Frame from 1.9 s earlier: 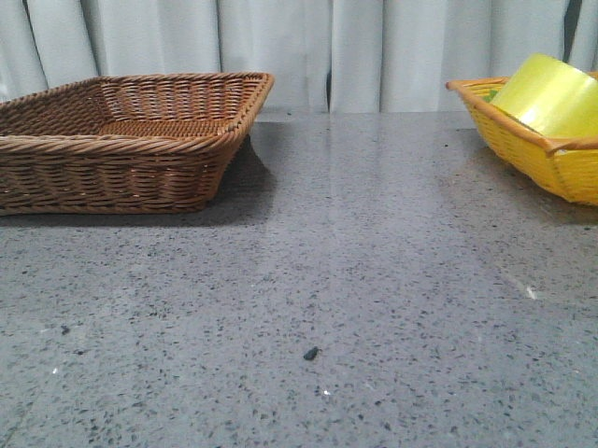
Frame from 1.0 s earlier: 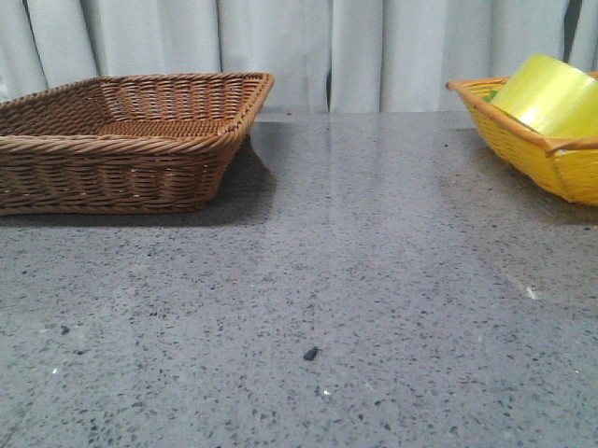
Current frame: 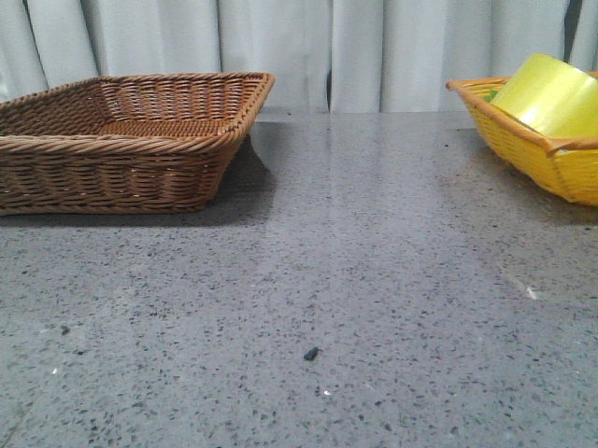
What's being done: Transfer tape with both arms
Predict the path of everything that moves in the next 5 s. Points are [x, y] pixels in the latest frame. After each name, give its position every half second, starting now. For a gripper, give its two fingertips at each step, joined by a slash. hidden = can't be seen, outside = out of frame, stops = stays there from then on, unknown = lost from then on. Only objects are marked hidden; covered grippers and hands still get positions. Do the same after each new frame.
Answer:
yellow tape roll: [551, 106] [551, 106] [551, 106] [551, 106] [551, 106] [555, 106] [564, 106] [573, 89] hidden [348, 147] [384, 159]
robot's right gripper: outside outside outside outside outside outside [584, 65]/outside outside outside [372, 34]/[414, 34] outside

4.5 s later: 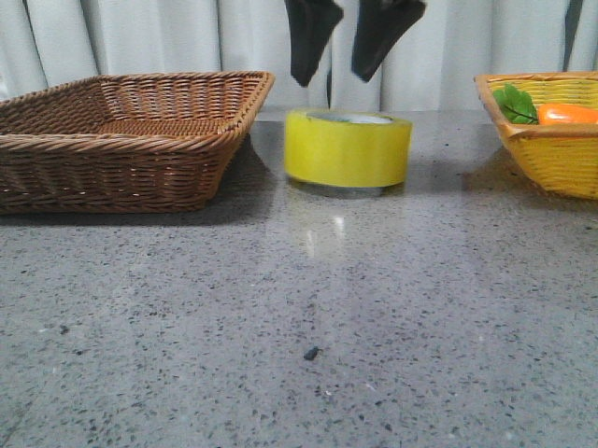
yellow tape roll: [348, 147] [384, 159] [390, 158] [390, 158] [397, 157] [405, 157] [136, 6] [115, 79] [104, 131] stops
robot's left gripper: outside outside outside [344, 38]/[392, 22] [353, 144]/[396, 139] [385, 91]/[397, 89] outside [108, 43]/[133, 37] outside outside outside
robot's right gripper: [372, 34]/[414, 34] outside outside outside outside outside outside outside outside outside outside

